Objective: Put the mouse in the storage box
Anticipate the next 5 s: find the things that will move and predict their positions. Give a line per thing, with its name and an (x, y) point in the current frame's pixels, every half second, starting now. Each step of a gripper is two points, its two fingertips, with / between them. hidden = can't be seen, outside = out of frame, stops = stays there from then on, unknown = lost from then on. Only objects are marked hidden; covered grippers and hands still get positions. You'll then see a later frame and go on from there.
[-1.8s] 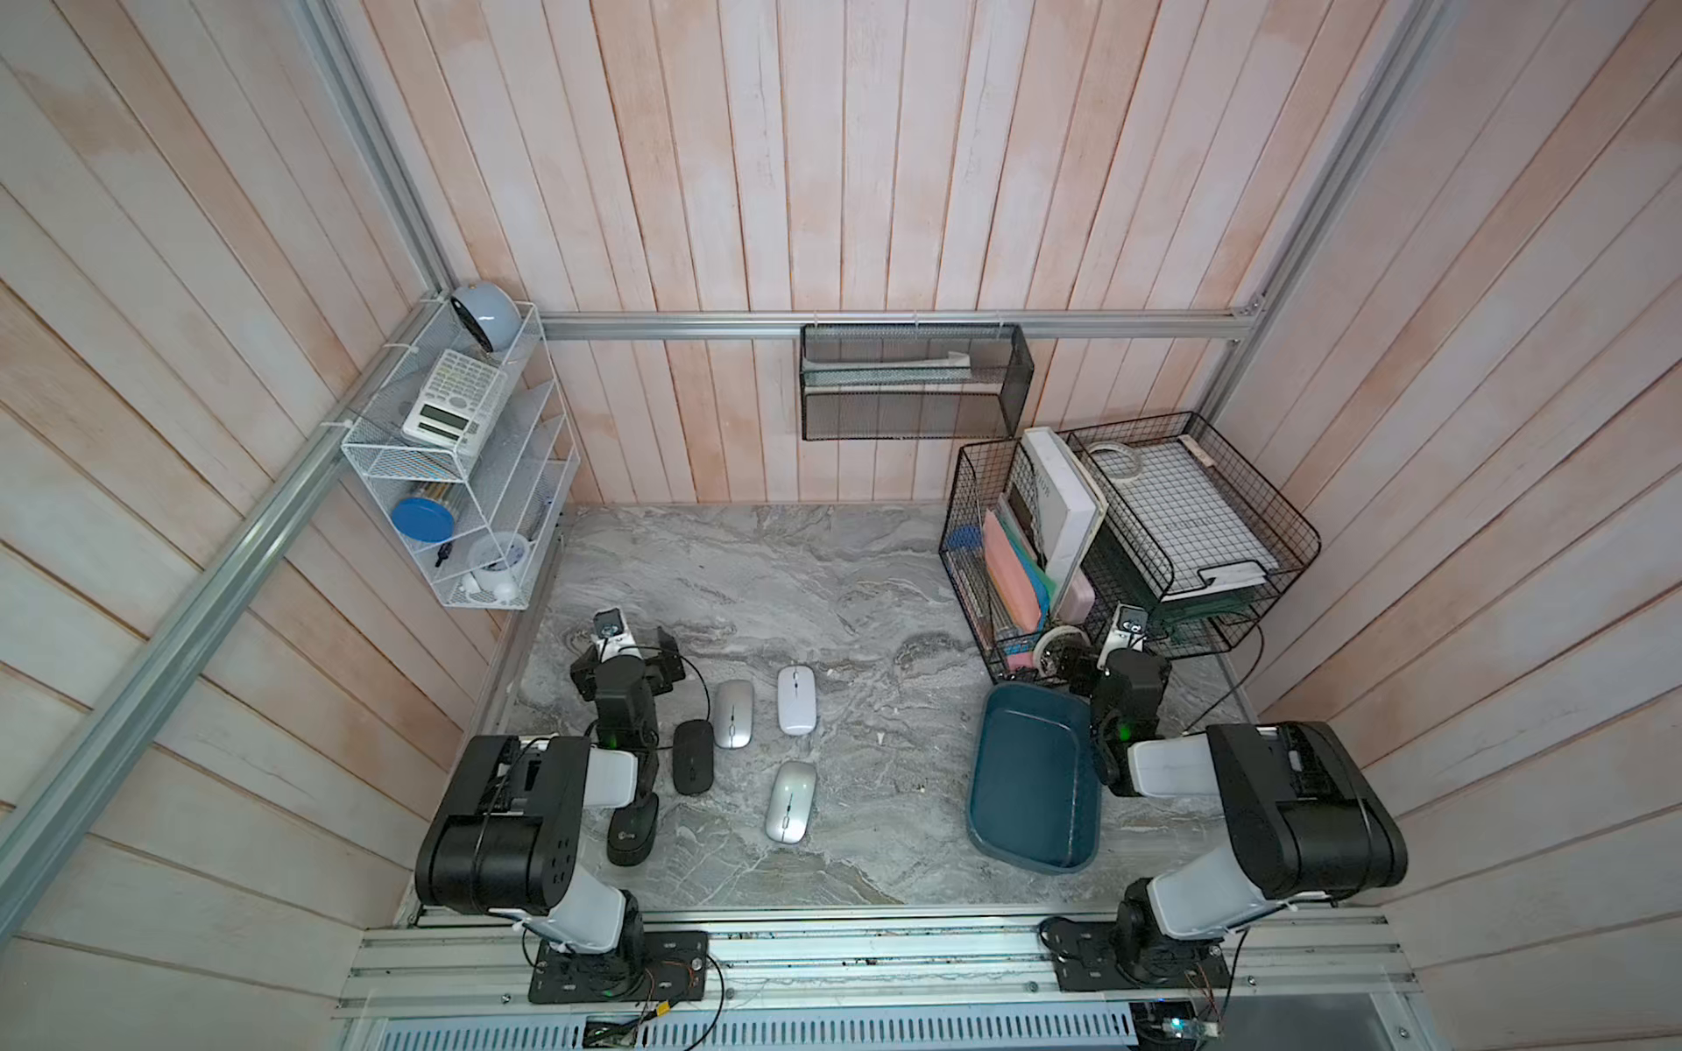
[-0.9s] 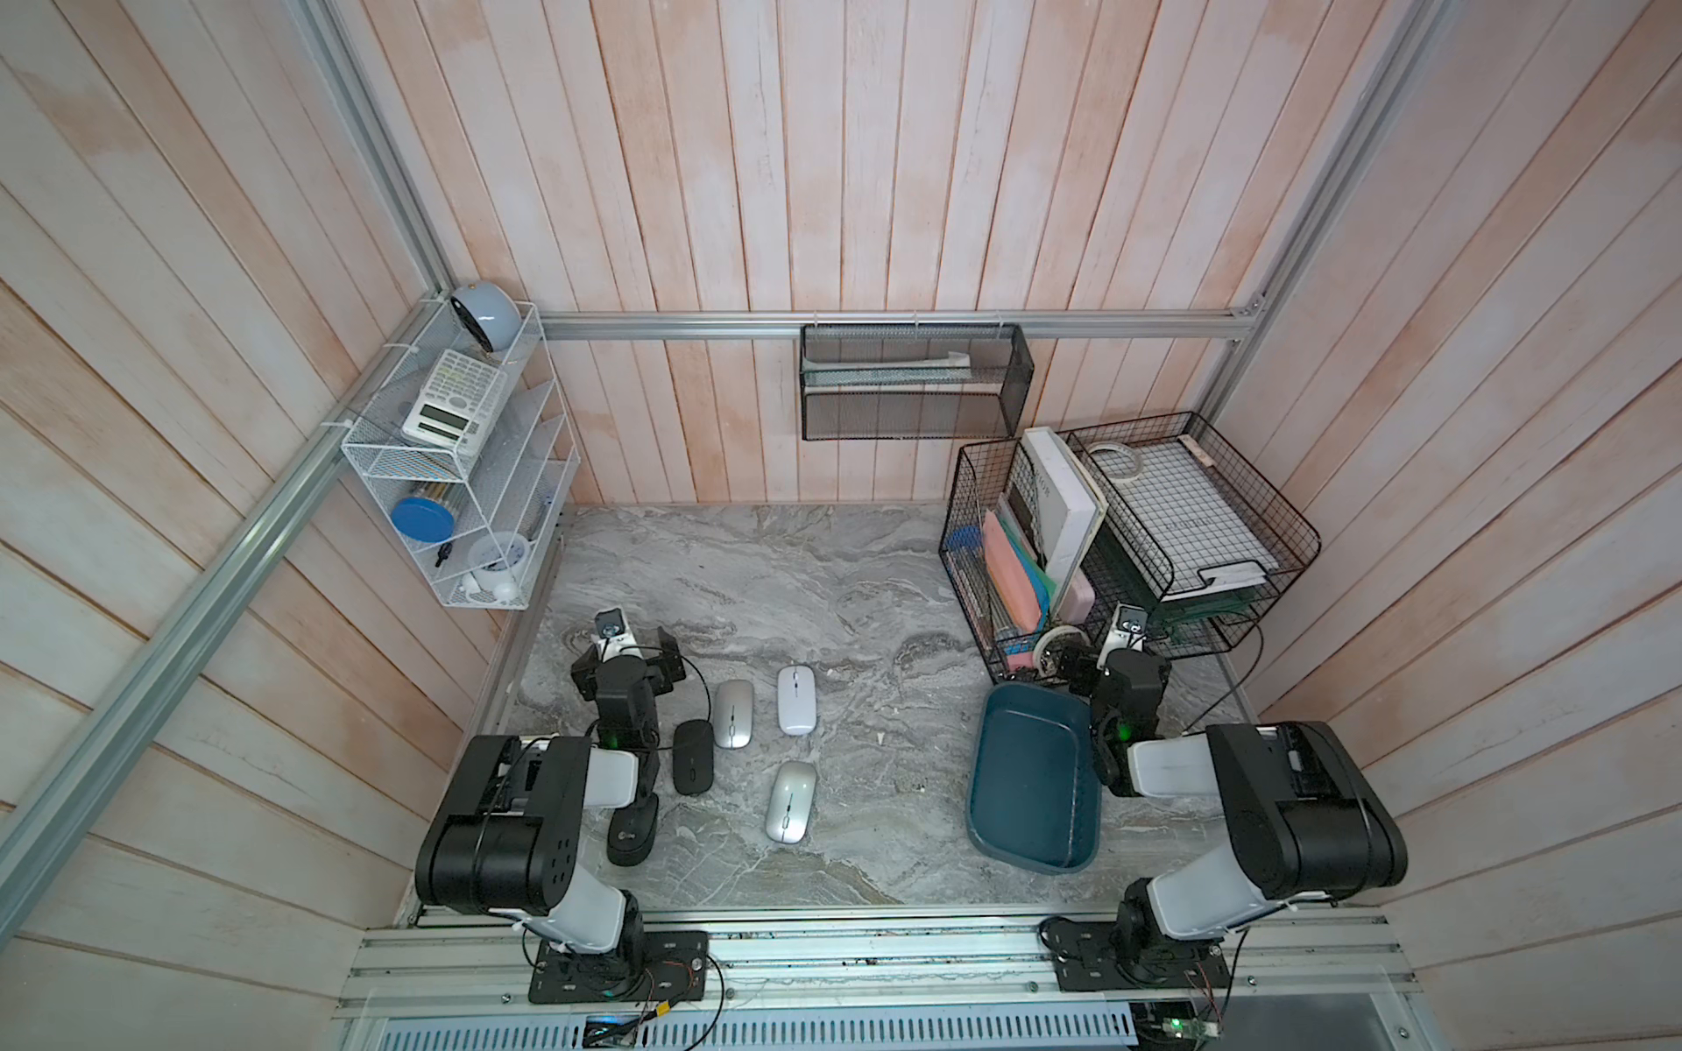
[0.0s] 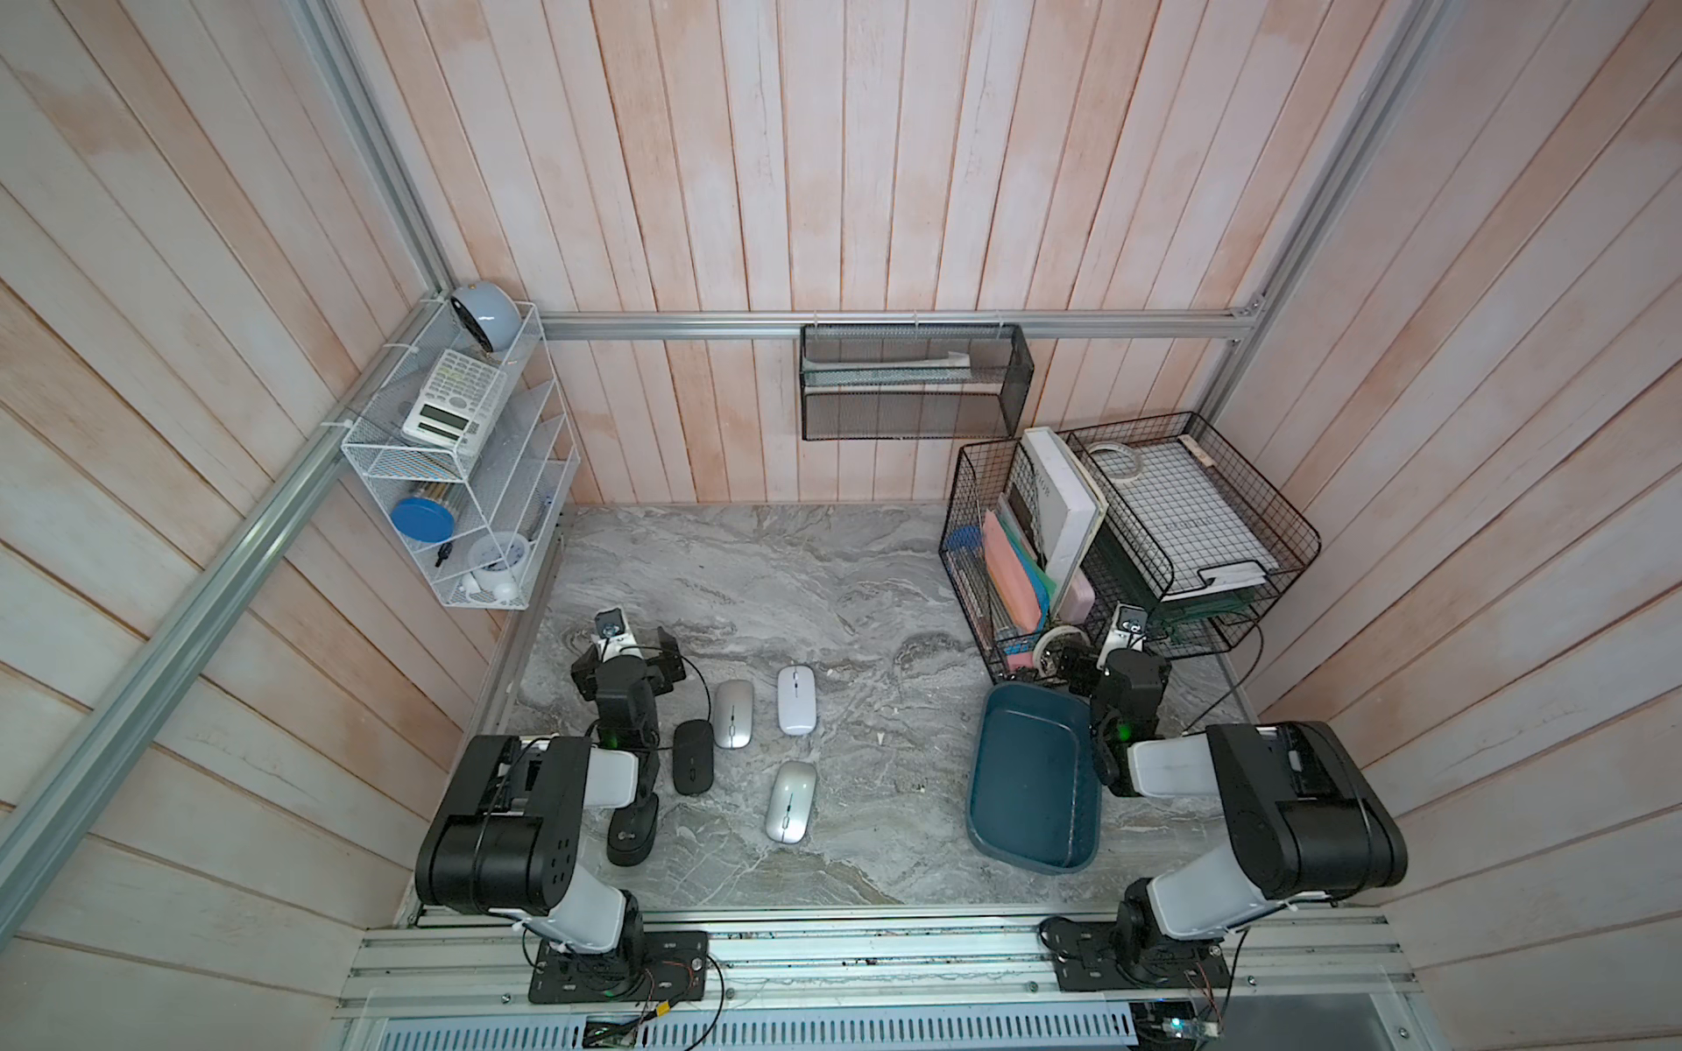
silver mouse: (791, 801) (791, 801) (791, 801) (791, 801) (791, 801) (791, 801) (791, 801) (790, 802) (786, 801) (831, 660) (828, 696)
robot's left gripper: (595, 648)/(659, 631) (592, 648)/(656, 629) (551, 643)/(616, 606) (578, 673)/(627, 629) (725, 698)/(777, 685) (755, 748)/(822, 751) (763, 783)/(829, 792) (769, 790)/(815, 796) (769, 785)/(810, 792) (813, 655)/(858, 674) (814, 678)/(844, 720)
robot's right gripper: (1076, 636)/(1141, 649) (1076, 636)/(1142, 649) (1129, 608)/(1195, 642) (1147, 627)/(1196, 671) (1067, 654)/(1124, 683) (1037, 667)/(1096, 689) (1040, 660)/(1099, 681) (1040, 659)/(1100, 681) (1041, 658)/(1100, 680) (1022, 628)/(1071, 643) (975, 627)/(1006, 632)

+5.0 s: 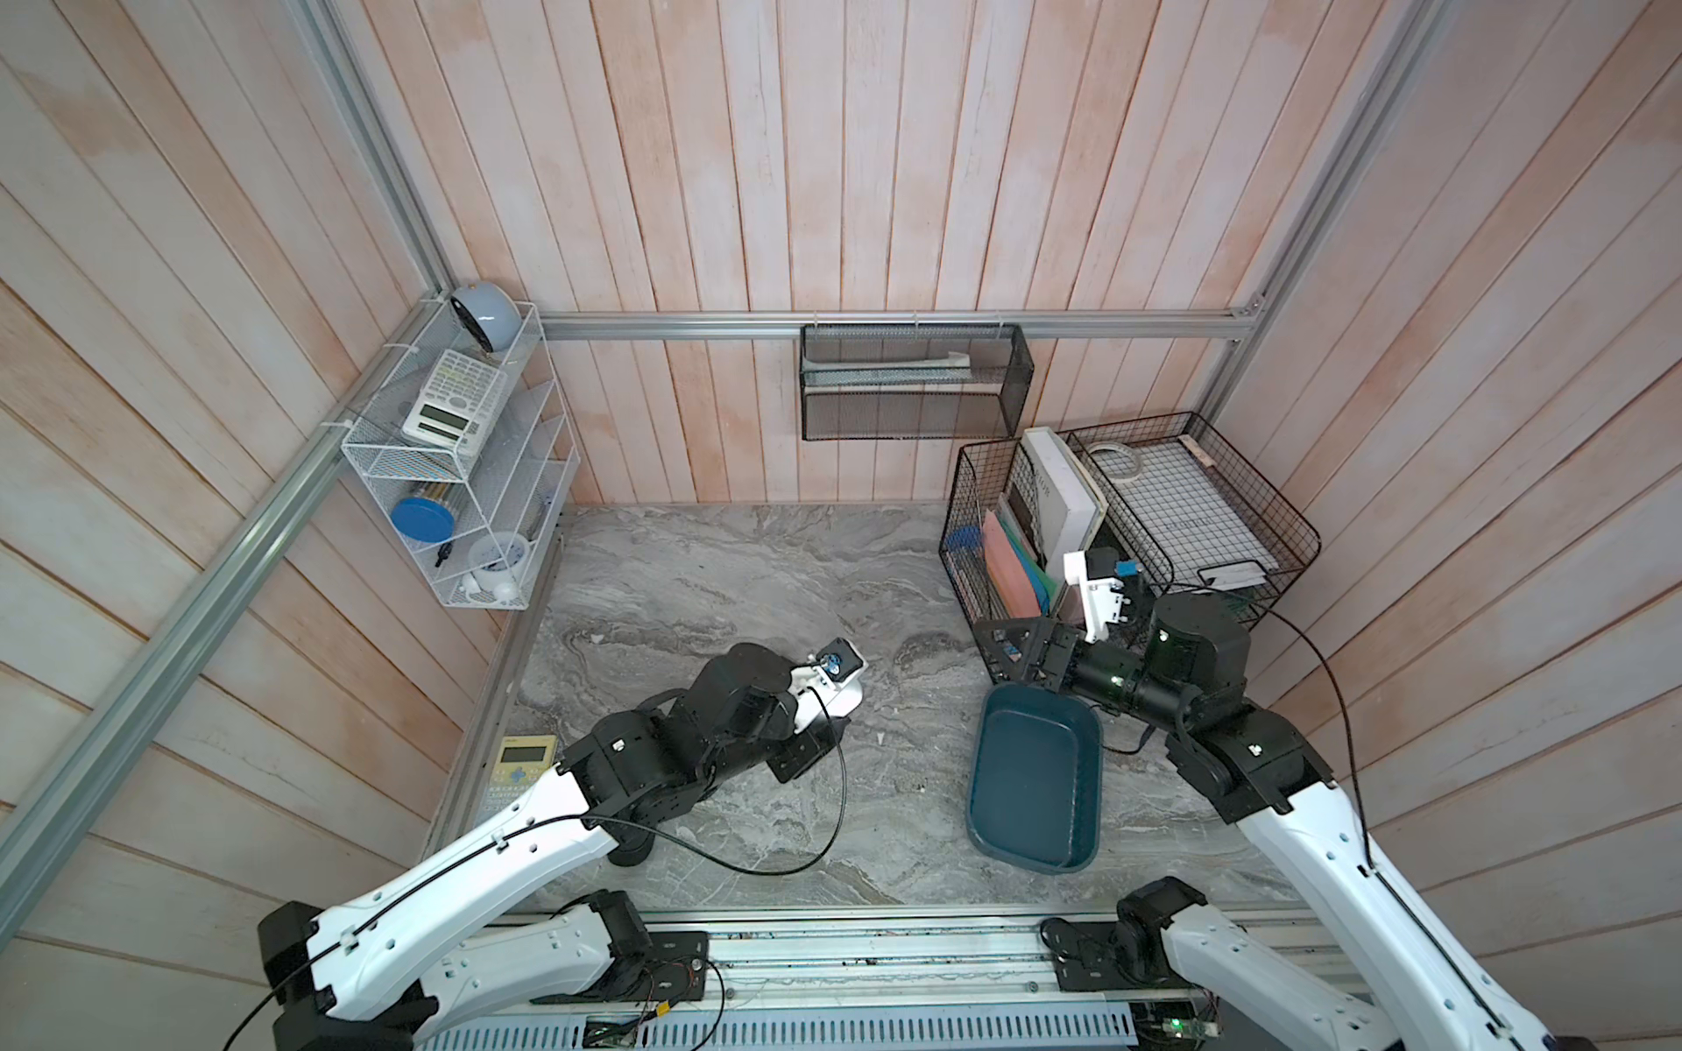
silver mouse: (828, 696) (831, 716) (833, 728) (833, 728) (833, 728) (864, 711) (960, 682) (1041, 688) (1041, 706) (1020, 706) (1000, 705)
robot's left gripper: (814, 678)/(844, 720) (823, 709)/(843, 760) (825, 710)/(844, 761) (825, 710)/(844, 761) (822, 711)/(841, 762) (815, 694)/(848, 774) (776, 672)/(827, 742) (745, 680)/(805, 741) stops
robot's right gripper: (975, 627)/(1006, 632) (906, 672)/(931, 669) (850, 714)/(871, 707) (818, 728)/(834, 723) (818, 728)/(828, 727) (819, 726)/(828, 724) (962, 656)/(973, 661) (1044, 682)/(1060, 688) (1025, 706)/(1041, 713) (984, 699)/(998, 705) (973, 693)/(987, 698)

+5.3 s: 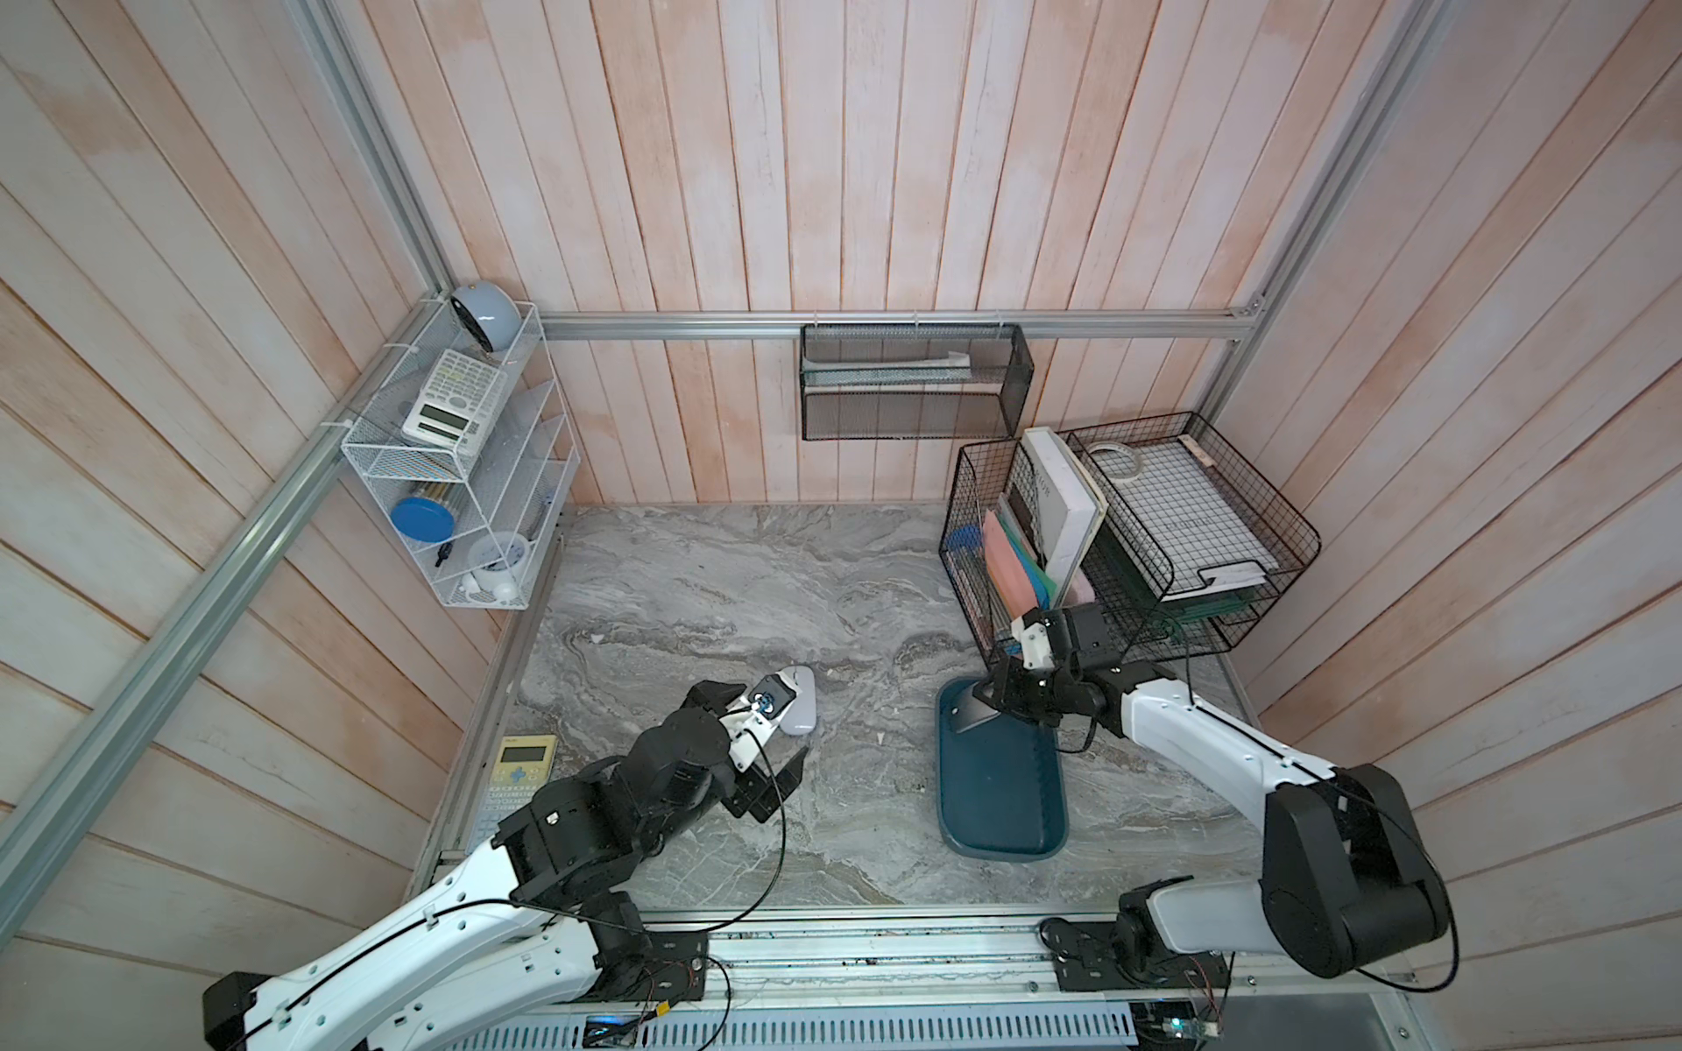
white mouse: (796, 699) (796, 699) (796, 699) (796, 699) (796, 699) (796, 699) hidden (796, 699) (796, 699) (796, 699) (819, 640)
robot's left gripper: (744, 689)/(803, 750) (745, 691)/(804, 750) (746, 691)/(805, 749) (743, 691)/(804, 745) (732, 682)/(799, 727) (688, 661)/(766, 668) (740, 703)/(805, 701) (757, 702)/(818, 698) (768, 703)/(821, 700) (776, 699)/(815, 697) (802, 649)/(844, 651)
robot's right gripper: (975, 692)/(988, 698) (985, 701)/(1011, 712) (988, 704)/(1019, 716) (988, 703)/(1022, 716) (990, 688)/(1024, 701) (997, 670)/(1030, 679) stops

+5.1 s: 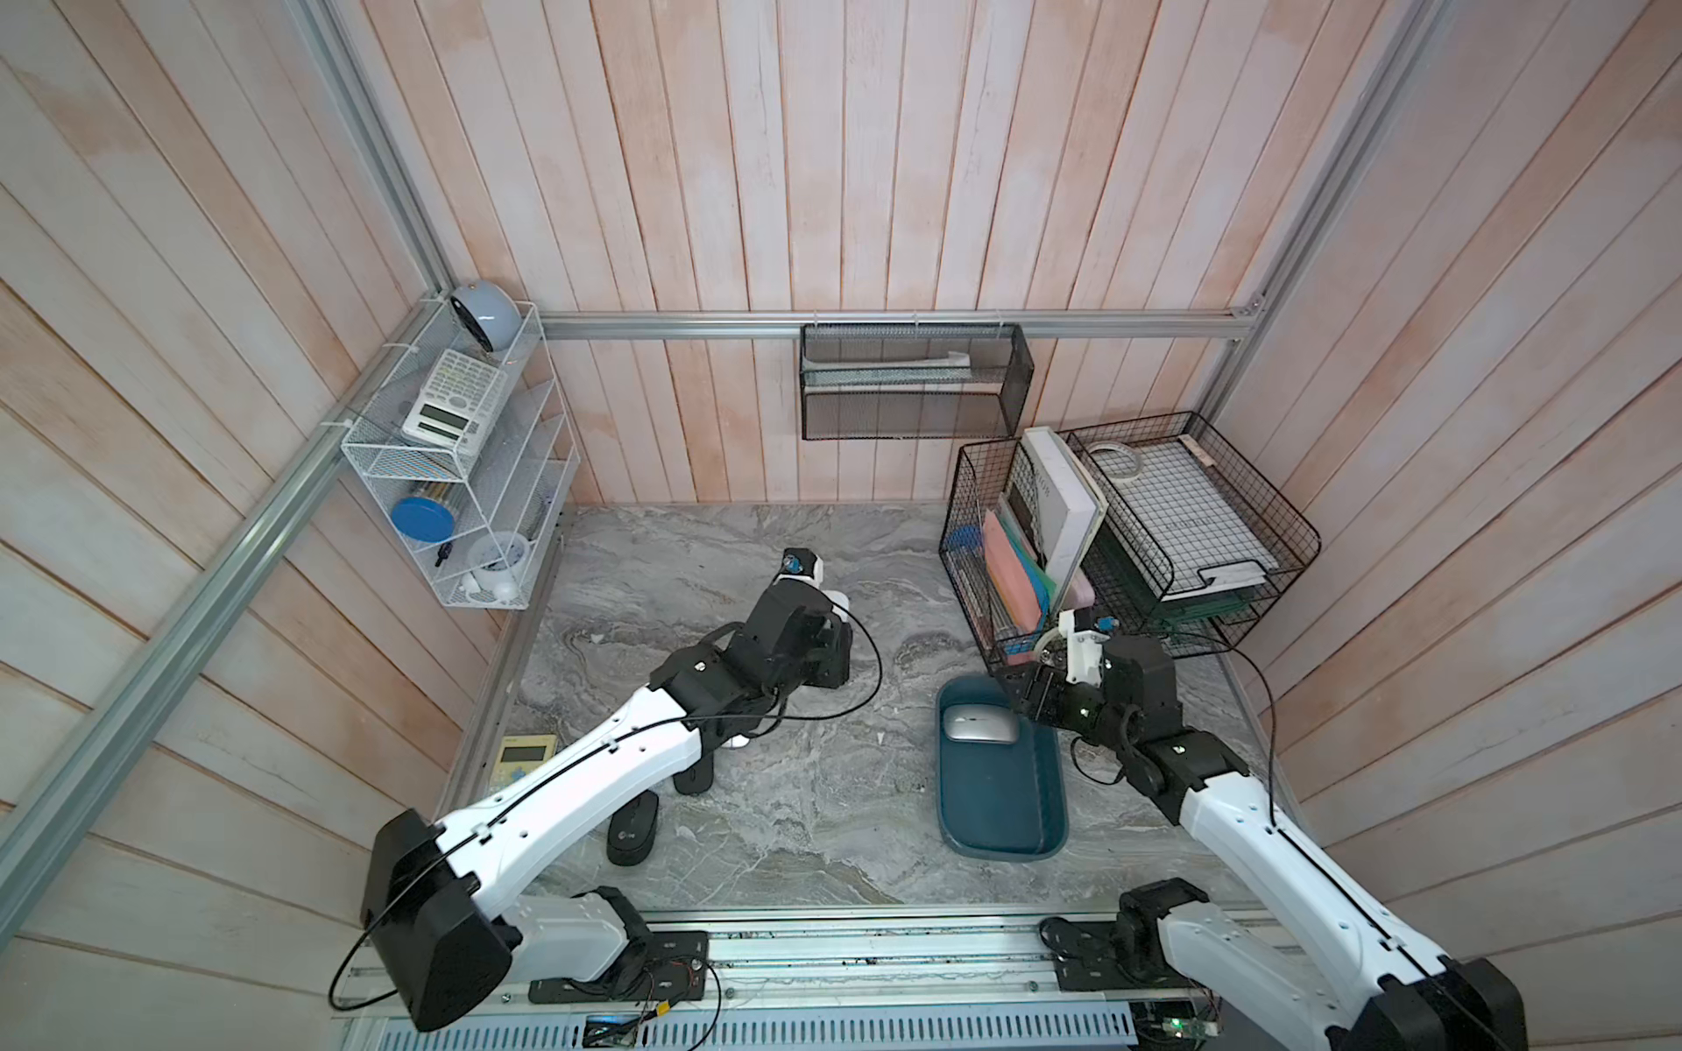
white mouse: (825, 625) (821, 651) (835, 719) (833, 717) (833, 717) (833, 717) (844, 711) (904, 686) (973, 677) (981, 716) (988, 754)
robot's left gripper: (804, 631)/(848, 636) (799, 653)/(836, 688) (820, 702)/(843, 750) (817, 698)/(841, 746) (818, 698)/(842, 747) (818, 699)/(842, 748) (810, 683)/(850, 759) (794, 671)/(841, 744) stops
robot's right gripper: (997, 673)/(1028, 680) (998, 664)/(1026, 670) (937, 687)/(958, 683) (866, 709)/(887, 701) (829, 717)/(846, 711) (813, 725)/(822, 722) (815, 722)/(824, 719) (871, 676)/(881, 676) (987, 669)/(997, 674) (991, 735)/(1005, 740) (976, 749)/(990, 755)

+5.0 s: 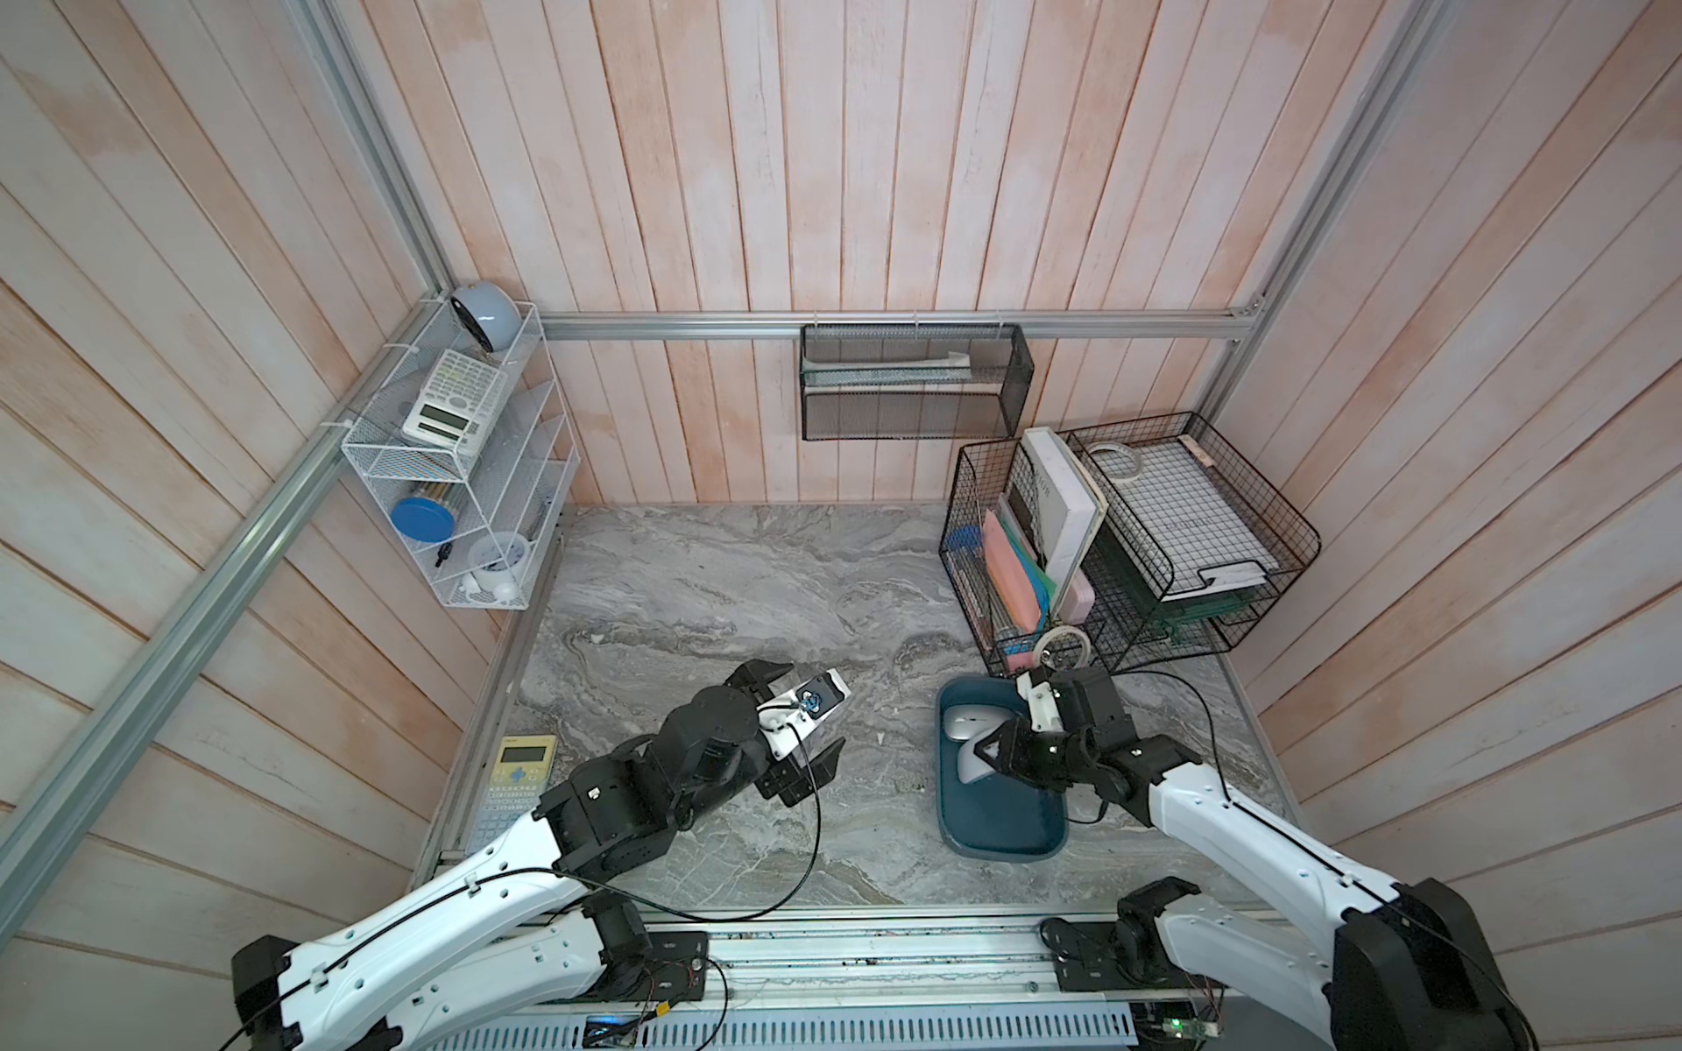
robot's left gripper: (791, 669)/(839, 740) (792, 670)/(840, 740) (792, 670)/(840, 740) (792, 670)/(840, 740) (778, 662)/(832, 727) (686, 619)/(769, 642) (655, 722)/(725, 703) (658, 763)/(722, 737) (671, 769)/(732, 742) (686, 764)/(737, 739) (672, 767)/(723, 742)
robot's right gripper: (976, 749)/(990, 755) (969, 741)/(992, 751) (978, 736)/(1014, 750) (992, 733)/(1034, 746) (995, 709)/(1036, 718) (992, 658)/(1031, 661) stops

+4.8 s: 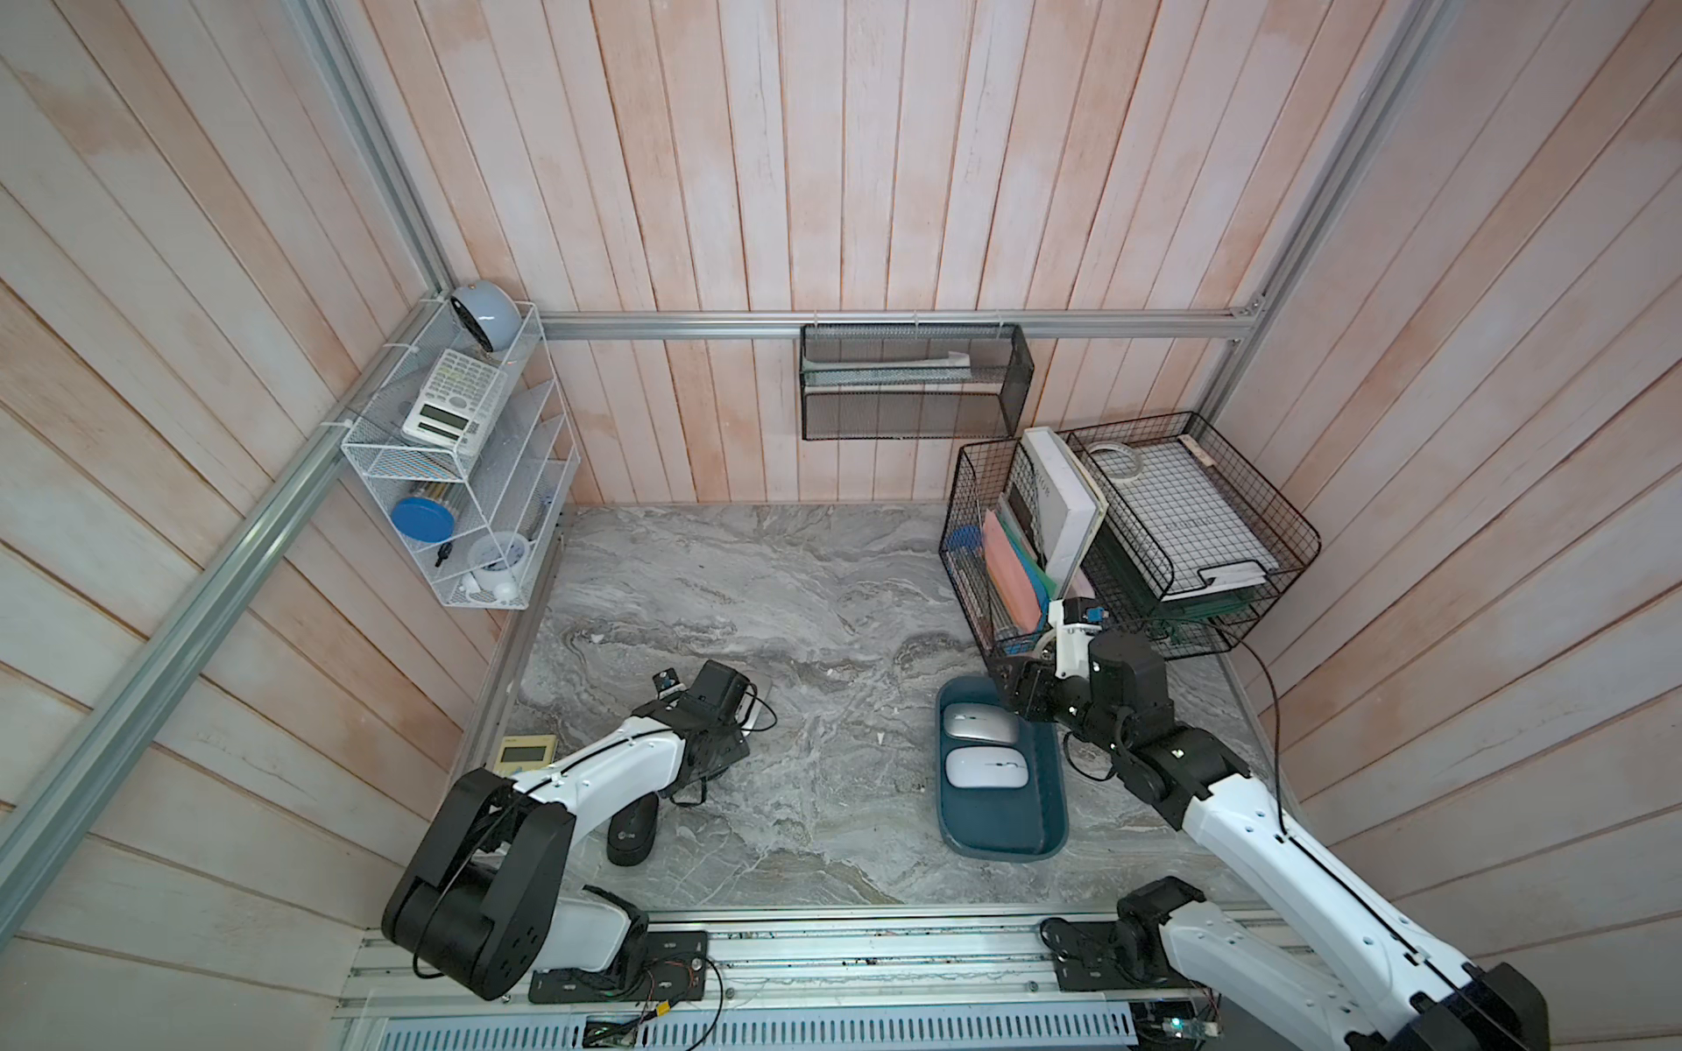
black mouse: (694, 757) (697, 751) (699, 749) (763, 635) (809, 662) (845, 712) (846, 712) (846, 712) (846, 712) (857, 707) (941, 665)
robot's left gripper: (673, 769)/(725, 743) (674, 761)/(718, 739) (680, 757)/(717, 739) (741, 635)/(780, 627) (817, 660)/(847, 695) (832, 698)/(850, 744) (830, 697)/(849, 744) (829, 697)/(848, 743) (828, 695)/(847, 741) (820, 676)/(852, 752) (815, 674)/(849, 749)
robot's right gripper: (989, 663)/(1027, 666) (989, 664)/(1027, 667) (989, 663)/(1027, 667) (988, 665)/(1025, 668) (992, 667)/(1027, 670) (922, 694)/(948, 692) (851, 698)/(876, 695) (821, 716)/(840, 714) (822, 714)/(834, 713) (833, 709)/(846, 708) (928, 657)/(940, 661)

